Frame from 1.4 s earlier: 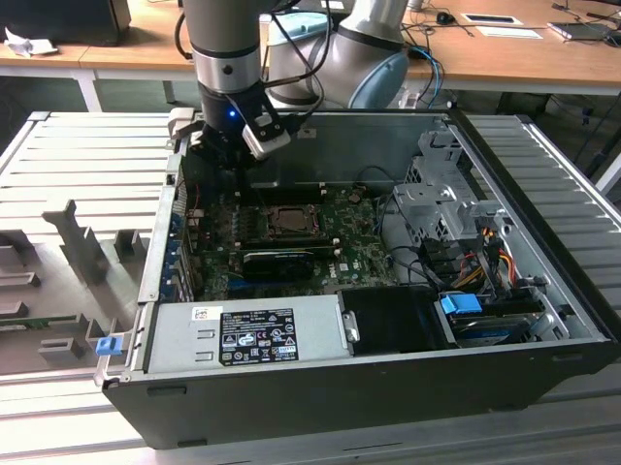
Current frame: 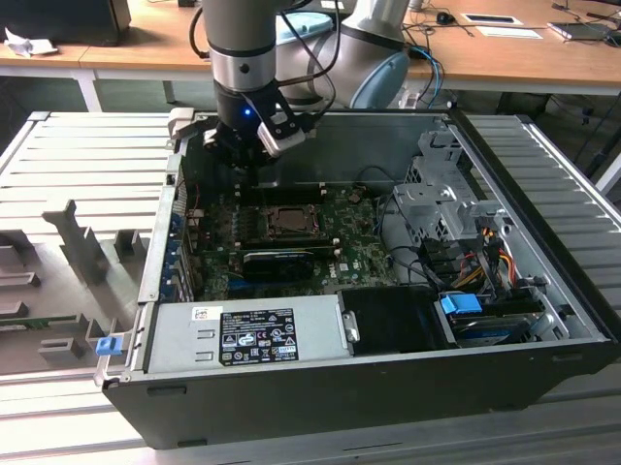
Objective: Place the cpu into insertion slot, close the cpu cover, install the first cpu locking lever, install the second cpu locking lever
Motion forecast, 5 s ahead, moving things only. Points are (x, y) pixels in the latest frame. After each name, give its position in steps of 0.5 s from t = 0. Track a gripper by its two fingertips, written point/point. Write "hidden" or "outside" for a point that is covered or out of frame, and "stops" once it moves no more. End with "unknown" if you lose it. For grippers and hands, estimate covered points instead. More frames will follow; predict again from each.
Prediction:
first metal CPU locking lever: (260, 193) (262, 192) (263, 192) (265, 191) (267, 191) (281, 196) (286, 198) stops
gripper: (255, 196)/(254, 196) (256, 195)/(256, 195) (260, 195)/(259, 195) (262, 195)/(262, 195) (265, 195)/(265, 195) (268, 195)/(267, 195) (269, 196)/(269, 196) stops

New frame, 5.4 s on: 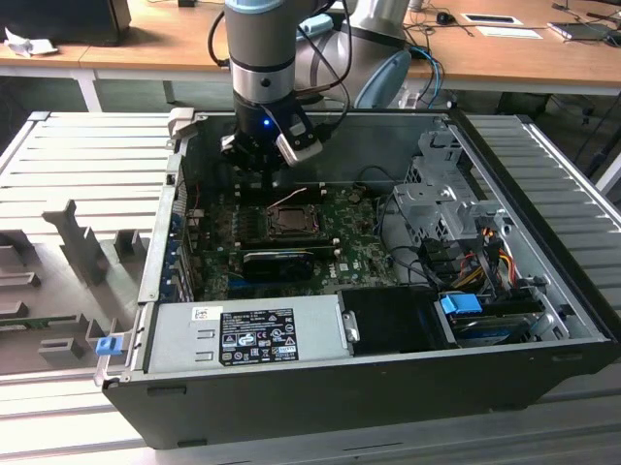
gripper: (269, 197)/(269, 197) (269, 198)/(269, 198) (271, 201)/(271, 201) (277, 204)/(276, 204) (281, 206)/(280, 206) (285, 205)/(285, 205) (292, 204)/(291, 204) (300, 205)/(300, 205) (301, 206)/(301, 207) (303, 210)/(303, 210) (303, 212)/(303, 212)

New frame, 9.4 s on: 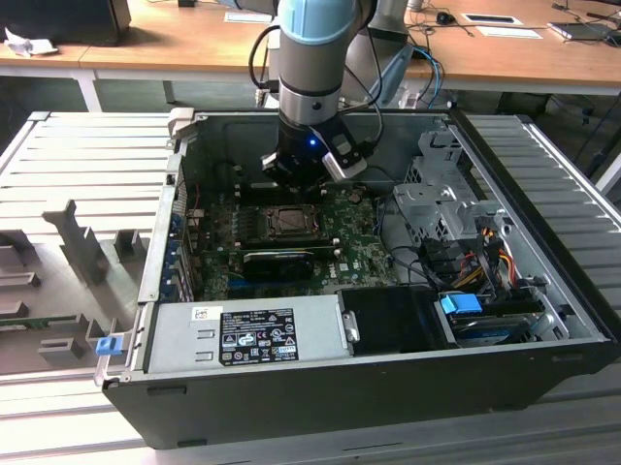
gripper: (305, 211)/(305, 211) (305, 205)/(305, 205) (306, 202)/(305, 202) (306, 205)/(306, 205) (307, 208)/(307, 208) (307, 204)/(307, 204) (309, 209)/(308, 209) (310, 210)/(309, 210) (311, 216)/(310, 216) (312, 222)/(311, 222) (312, 228)/(311, 228)

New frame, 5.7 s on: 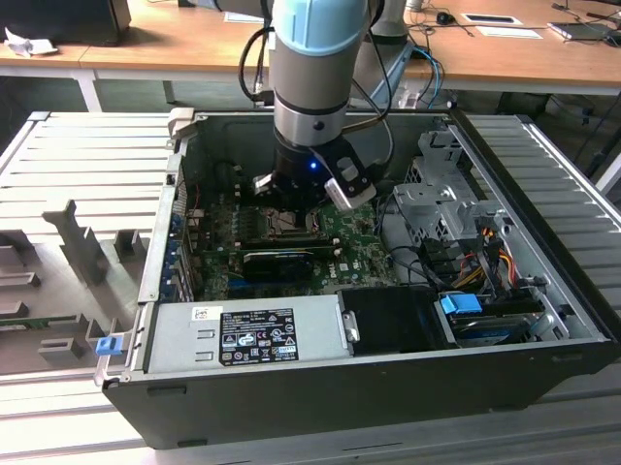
gripper: (305, 236)/(305, 236) (286, 238)/(285, 238) (283, 242)/(282, 242) (281, 243)/(281, 243) (279, 244)/(279, 244) (276, 247)/(276, 247) stops

